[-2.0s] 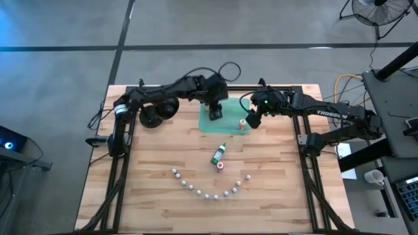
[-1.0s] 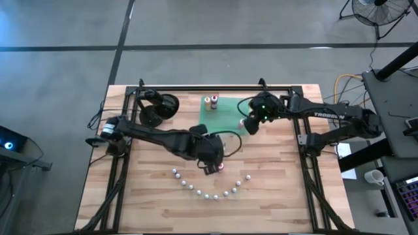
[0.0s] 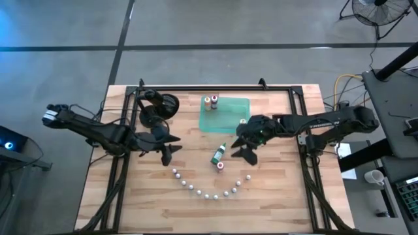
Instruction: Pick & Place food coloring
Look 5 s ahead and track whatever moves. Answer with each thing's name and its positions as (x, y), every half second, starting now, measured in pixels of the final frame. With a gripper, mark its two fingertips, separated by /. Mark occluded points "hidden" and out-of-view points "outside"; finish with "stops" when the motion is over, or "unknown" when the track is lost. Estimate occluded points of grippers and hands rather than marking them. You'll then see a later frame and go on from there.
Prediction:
robot's left gripper: (180, 140)/(183, 146) (180, 143)/(182, 149) (178, 143)/(180, 150) (177, 142)/(178, 149) (174, 140)/(175, 147) (174, 141)/(175, 148) (173, 140)/(175, 147) (173, 140)/(175, 147) (174, 140)/(175, 147) (173, 128)/(176, 133) (171, 117)/(175, 122)
robot's right gripper: (231, 157)/(231, 149) (227, 167)/(228, 159) (222, 167)/(223, 157) (220, 170)/(221, 161) (220, 170)/(222, 161) (219, 170)/(220, 161) (219, 167)/(219, 161) (219, 143)/(221, 139) (239, 103)/(242, 101) (241, 100)/(244, 99) (242, 103)/(246, 100)

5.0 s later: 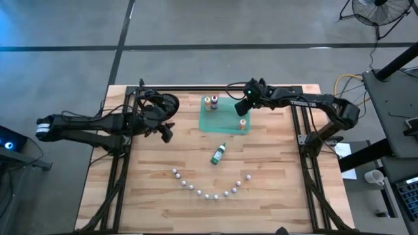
robot's right gripper: (242, 103)/(246, 100) (240, 99)/(246, 96) (237, 85)/(243, 80) (224, 88)/(229, 84) (217, 104)/(221, 100) (214, 127)/(216, 120) (220, 147)/(217, 139) (222, 154)/(217, 148) (226, 156)/(222, 149) (228, 158)/(224, 151) (229, 157)/(227, 152)

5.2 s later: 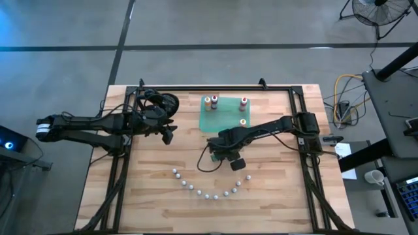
green food coloring bottle: (218, 153) (242, 156) (267, 168) (276, 179) (277, 180) (276, 181) (275, 181) (274, 181) hidden hidden hidden
robot's right gripper: (230, 156)/(228, 151) (253, 161)/(255, 158) (269, 170)/(272, 167) (278, 184)/(282, 181) (278, 185)/(283, 183) (277, 185)/(283, 182) (274, 184)/(281, 181) (269, 179)/(276, 172) (262, 168)/(268, 159) (272, 175)/(276, 165) (279, 181)/(278, 170)

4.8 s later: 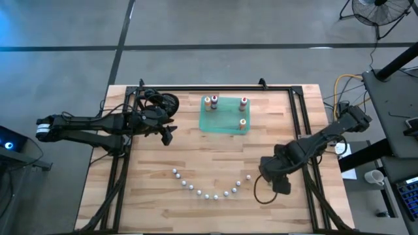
robot's right gripper: (277, 180)/(278, 170) (280, 181)/(280, 168) (277, 186)/(276, 172) (276, 185)/(276, 174) (276, 185)/(276, 175) (276, 183)/(276, 177) (275, 181)/(276, 177) (263, 162)/(266, 159) (242, 128)/(245, 124) (233, 111)/(236, 108) (239, 109)/(241, 106)

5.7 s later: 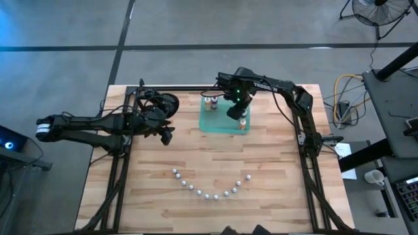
robot's left gripper: (171, 123)/(175, 128) (172, 122)/(176, 127) (173, 124)/(176, 129) (172, 128)/(175, 133) (170, 131)/(173, 136) (174, 130)/(177, 135) stops
robot's right gripper: (240, 115)/(244, 110) (229, 106)/(233, 101) (219, 111)/(221, 104) (233, 145)/(235, 136) (259, 177)/(259, 168) (260, 175)/(260, 166) (256, 179)/(254, 171) (253, 182)/(251, 174) (251, 181)/(248, 173) stops

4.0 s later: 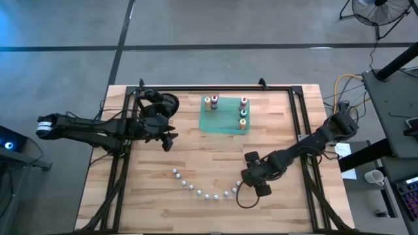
robot's right gripper: (251, 181)/(248, 173) (250, 181)/(248, 175) (250, 180)/(248, 175) (248, 178)/(247, 175) (240, 167)/(240, 165) (223, 119)/(224, 117) (208, 112)/(209, 110) (205, 116)/(206, 115) (203, 116)/(205, 114) (201, 113)/(204, 108) (226, 127)/(225, 121)

